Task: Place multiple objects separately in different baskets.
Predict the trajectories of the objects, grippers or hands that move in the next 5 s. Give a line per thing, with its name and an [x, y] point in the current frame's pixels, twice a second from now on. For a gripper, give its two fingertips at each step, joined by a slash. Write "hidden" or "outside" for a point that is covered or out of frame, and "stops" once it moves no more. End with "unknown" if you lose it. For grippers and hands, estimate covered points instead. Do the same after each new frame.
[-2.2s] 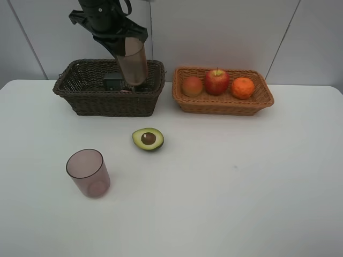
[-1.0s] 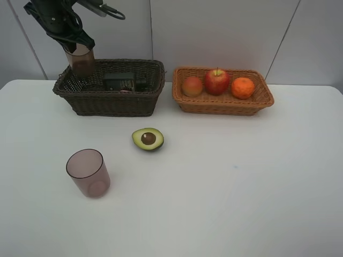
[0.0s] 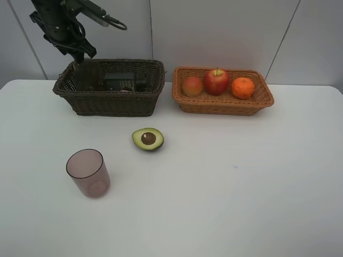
brown translucent cup: [86, 76] [90, 81] [94, 90] [94, 90] [94, 90] [94, 90] [94, 90] hidden [94, 90] stops
black robot gripper: [81, 63]/[76, 63] [82, 65]/[57, 51] [83, 62]/[58, 47] [91, 49]/[63, 32] [99, 36]/[68, 17] [90, 80]/[56, 64] [84, 134]/[51, 119] [85, 155]/[53, 142] [90, 170]/[60, 156] [87, 170]/[69, 162] [81, 167]/[76, 165]

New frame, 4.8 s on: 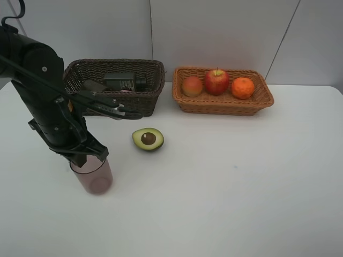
pink translucent cup: [91, 170] [91, 170] [91, 166] [91, 144] [88, 100] [86, 67] [83, 52] [81, 50] [81, 48] [82, 51] [82, 68]
black robot gripper: [81, 167]/[76, 165] [81, 167]/[76, 165] [81, 164]/[75, 162] [79, 141]/[74, 140] [77, 97]/[71, 96] [74, 63]/[70, 62] [73, 48]/[69, 47] [73, 46]/[69, 45] [74, 44]/[70, 43] [74, 44]/[70, 44] [76, 48]/[69, 46]

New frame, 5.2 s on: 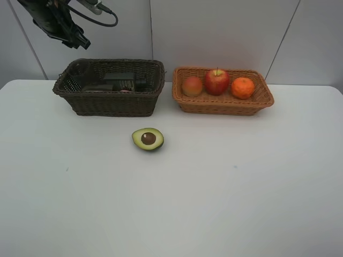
black robot gripper: [77, 49]/[69, 47] [80, 50]/[61, 43] [82, 50]/[57, 39] [83, 48]/[58, 35] [85, 45]/[60, 32] [110, 67]/[92, 53] [139, 93]/[130, 77] [144, 122]/[143, 106] [144, 140]/[146, 124] [144, 146]/[148, 129] [144, 149]/[150, 131]

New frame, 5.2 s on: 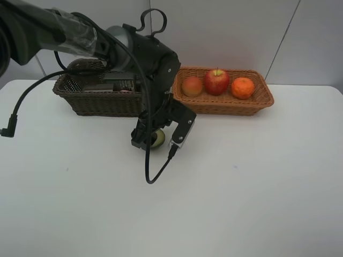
avocado half: [149, 138] [149, 138] [149, 138] [148, 139] [147, 137] [156, 123] [177, 100] [200, 79] [217, 62] [217, 75] [217, 76]
black robot gripper: [144, 150]/[151, 132] [144, 154]/[151, 133] [145, 157]/[151, 134] [145, 155]/[151, 135] [144, 153]/[150, 133] [155, 139]/[157, 119] [182, 116]/[178, 95] [205, 97]/[203, 79] [220, 87]/[225, 69] [219, 97]/[225, 82] [218, 99]/[225, 83]

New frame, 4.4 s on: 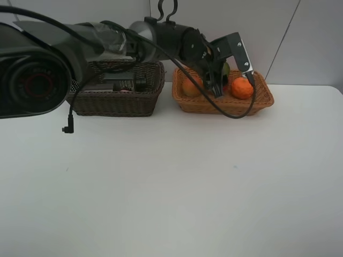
avocado half: [217, 74] [217, 76] [217, 78] [217, 80] [217, 88] [218, 95] stops
black robot gripper: [219, 97]/[225, 81] [218, 99]/[225, 83] [218, 101]/[225, 85] [219, 101]/[225, 85] [222, 100]/[226, 84] [223, 100]/[226, 83] [224, 92]/[227, 76] [216, 75]/[222, 58] [164, 72]/[165, 53] [83, 83]/[73, 63] outside

